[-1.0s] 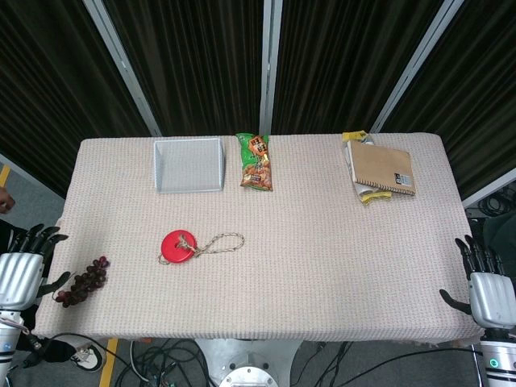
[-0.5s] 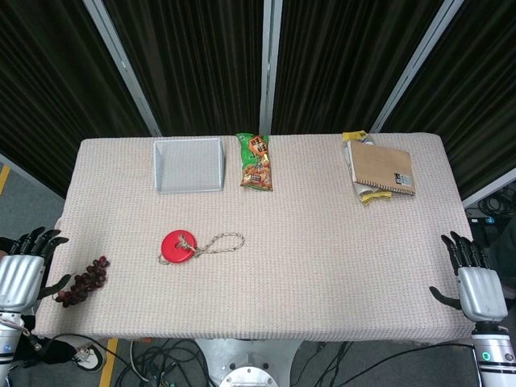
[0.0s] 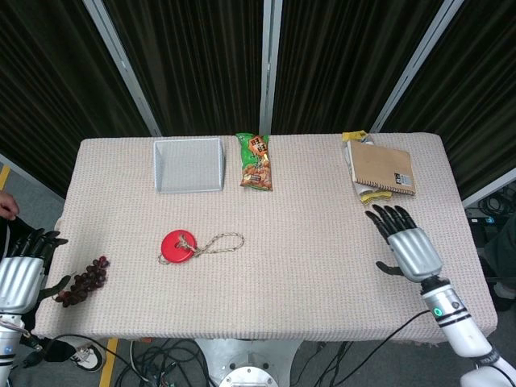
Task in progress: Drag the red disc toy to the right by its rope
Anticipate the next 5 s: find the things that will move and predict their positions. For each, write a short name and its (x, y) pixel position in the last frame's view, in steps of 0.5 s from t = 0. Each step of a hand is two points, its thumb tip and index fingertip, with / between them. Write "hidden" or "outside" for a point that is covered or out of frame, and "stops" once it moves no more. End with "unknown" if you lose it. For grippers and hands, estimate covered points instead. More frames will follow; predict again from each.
red disc toy with rope: (179, 247) (179, 247) (179, 247) (179, 247) (179, 247) (180, 247) (181, 247) (184, 245) (215, 243) (298, 243) (374, 256)
left robot hand: (69, 277)/(68, 241) (59, 277)/(56, 240) (48, 277)/(40, 241) (46, 278)/(40, 242) (47, 277)/(43, 243) (48, 279)/(43, 243) (49, 279)/(45, 244) (52, 279)/(49, 244) (54, 280)/(52, 245) (63, 281)/(61, 247) (66, 281)/(64, 248)
right robot hand: (377, 264)/(366, 212) (279, 259)/(254, 227) (244, 261)/(221, 242) (247, 264)/(225, 245) (252, 262)/(231, 244) (254, 257)/(233, 238) (257, 255)/(253, 248) (277, 240)/(272, 236) (326, 228)/(323, 224) (429, 256)/(427, 250) outside

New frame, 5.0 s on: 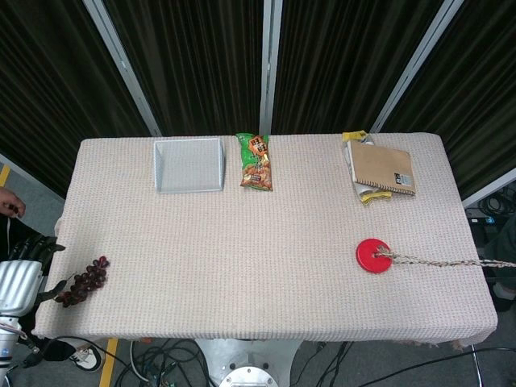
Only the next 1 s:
right robot hand: outside (465, 248)/(460, 242) (381, 254)/(372, 237)

